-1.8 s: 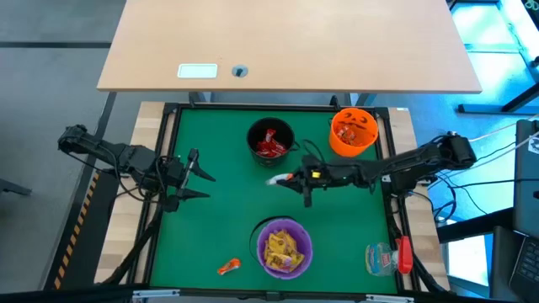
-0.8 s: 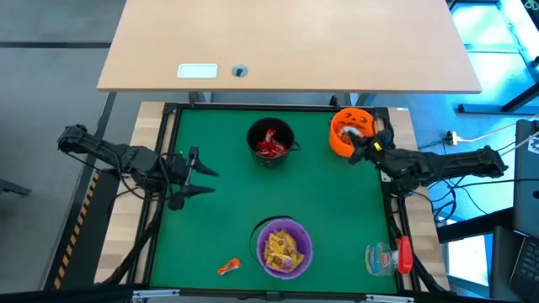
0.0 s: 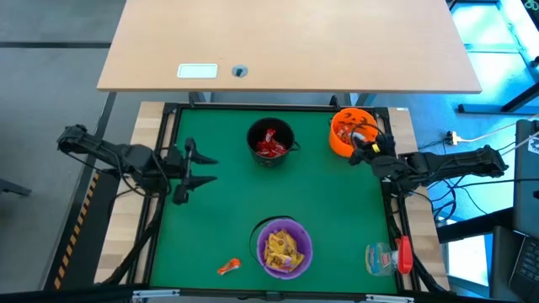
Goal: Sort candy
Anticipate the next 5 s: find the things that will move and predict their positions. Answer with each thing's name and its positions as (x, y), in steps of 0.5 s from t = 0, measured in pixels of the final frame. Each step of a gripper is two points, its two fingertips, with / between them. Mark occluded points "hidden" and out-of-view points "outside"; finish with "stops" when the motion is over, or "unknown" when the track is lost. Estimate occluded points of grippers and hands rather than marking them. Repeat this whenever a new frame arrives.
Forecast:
robot's left gripper: (218, 165)/(217, 178) (228, 153)/(228, 167) (232, 153)/(232, 167) (232, 152)/(232, 166) (232, 154)/(232, 168) (232, 155)/(231, 169) (233, 155)/(232, 170) (233, 162)/(231, 176) (236, 190)/(230, 203) (236, 206)/(229, 219) (232, 217)/(223, 230)
robot's right gripper: (355, 138)/(356, 137) (353, 141)/(357, 140) (349, 143)/(359, 141) (348, 140)/(357, 137) (329, 144)/(335, 139) (320, 153)/(325, 147) (320, 150)/(325, 144) (316, 152)/(320, 145) (307, 169)/(310, 161) (308, 175)/(312, 166) (309, 176)/(313, 167)

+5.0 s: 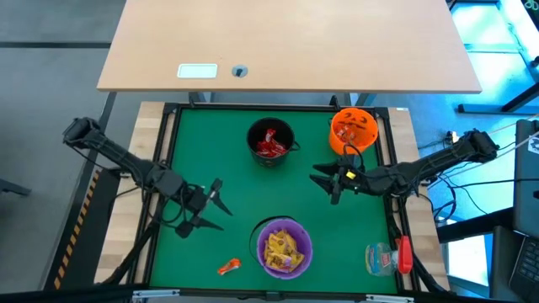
orange and white wrapped candy: (229, 266) (229, 266) (229, 266) (229, 266) (231, 255) (237, 238) (250, 214) (264, 190) (262, 192) (262, 193) (264, 186)
robot's left gripper: (232, 217)/(223, 230) (234, 226)/(226, 238) (223, 251)/(215, 261) (231, 268)/(220, 282) (235, 247)/(231, 261) (231, 243)/(230, 246) (247, 209)/(247, 212) (267, 193)/(266, 196) stops
robot's right gripper: (309, 176)/(313, 167) (306, 178)/(310, 169) (306, 179)/(310, 171) (306, 179)/(310, 170) (306, 180)/(310, 171) (306, 180)/(310, 171) (301, 186)/(303, 175) (273, 194)/(273, 183) (264, 193)/(266, 184) (265, 197)/(265, 191) (265, 196)/(265, 195)

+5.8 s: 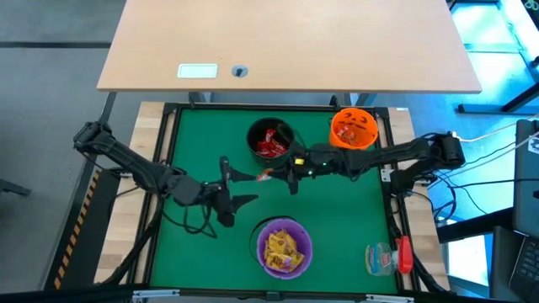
orange and white wrapped candy: (266, 174) (316, 145) (346, 129) stops
robot's left gripper: (258, 180)/(258, 196) (248, 167)/(249, 183) (238, 160)/(240, 176) (237, 161)/(239, 177) (217, 155)/(218, 165) (205, 169)/(205, 169) (204, 182)/(204, 182) stops
robot's right gripper: (267, 172)/(267, 171) (301, 139)/(302, 139) (362, 131)/(363, 130) (357, 134)/(369, 129) (360, 138)/(360, 137) (347, 162)/(347, 162) (343, 174)/(343, 174) (341, 188)/(341, 188) (340, 184)/(340, 184) stops

